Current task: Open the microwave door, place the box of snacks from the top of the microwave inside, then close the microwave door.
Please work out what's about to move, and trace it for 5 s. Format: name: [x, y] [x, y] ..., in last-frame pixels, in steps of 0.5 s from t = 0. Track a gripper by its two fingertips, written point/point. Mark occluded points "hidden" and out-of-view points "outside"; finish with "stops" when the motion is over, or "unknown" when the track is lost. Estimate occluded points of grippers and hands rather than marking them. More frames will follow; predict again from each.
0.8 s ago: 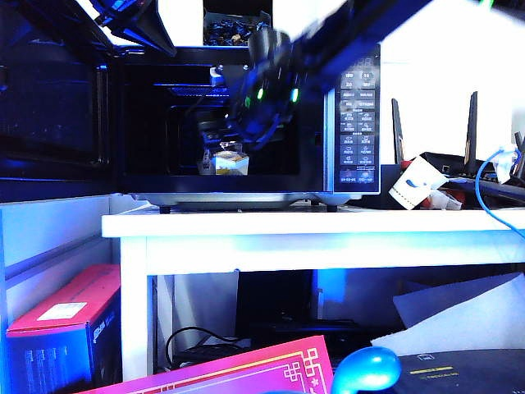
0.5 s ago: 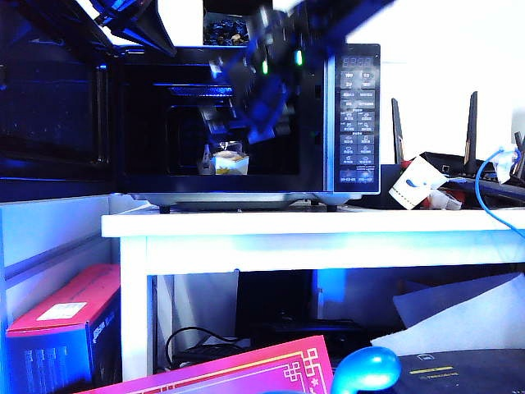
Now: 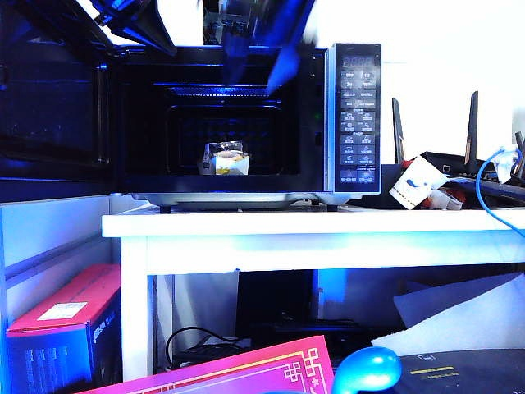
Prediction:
black microwave door: [49, 103] [49, 103] [49, 103] [49, 103] [53, 98] [146, 98] [199, 100] [215, 105] [217, 113] stops
left gripper: [176, 54]/[172, 57] outside outside outside outside outside [194, 40]/[189, 43] [227, 46]/[223, 49] [260, 41]/[256, 44] [261, 55]/[257, 58] [252, 61]/[249, 64]

